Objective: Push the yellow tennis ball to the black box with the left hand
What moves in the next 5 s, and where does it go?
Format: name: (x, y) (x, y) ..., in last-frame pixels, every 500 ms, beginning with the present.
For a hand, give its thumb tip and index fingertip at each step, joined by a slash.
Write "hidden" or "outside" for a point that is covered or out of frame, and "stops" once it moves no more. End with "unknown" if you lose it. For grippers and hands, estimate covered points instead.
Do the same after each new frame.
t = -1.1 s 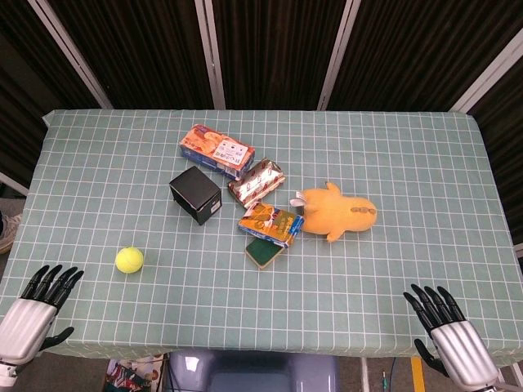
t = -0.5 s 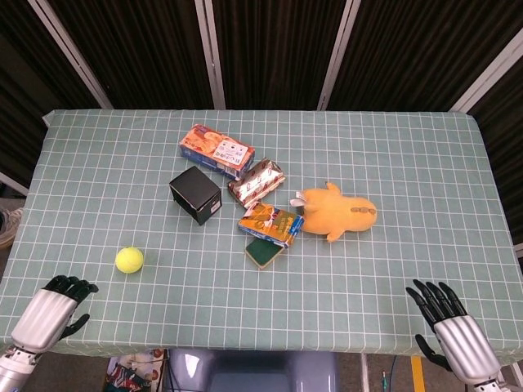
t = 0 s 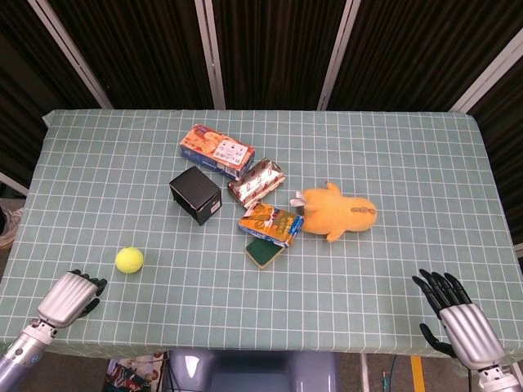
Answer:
yellow tennis ball: (129, 260) (129, 260) (129, 260) (132, 258) (142, 250) (150, 238) (159, 227) (172, 215) (183, 207) hidden hidden
left robot hand: (98, 301)/(98, 294) (108, 301)/(109, 294) (105, 296)/(105, 290) (110, 285)/(111, 279) (122, 278)/(123, 271) (132, 270)/(134, 262) (144, 259)/(146, 252) (158, 248)/(161, 242) (169, 239)/(173, 232) (174, 235)/(180, 226) (173, 234)/(182, 223)
right robot hand: (422, 325)/(413, 277) (423, 320)/(414, 273) (427, 315)/(420, 268) (429, 313)/(423, 266) (431, 311)/(427, 264) (436, 310)/(433, 262) (439, 309)/(436, 262) (443, 307)/(442, 259) (447, 304)/(446, 257) stops

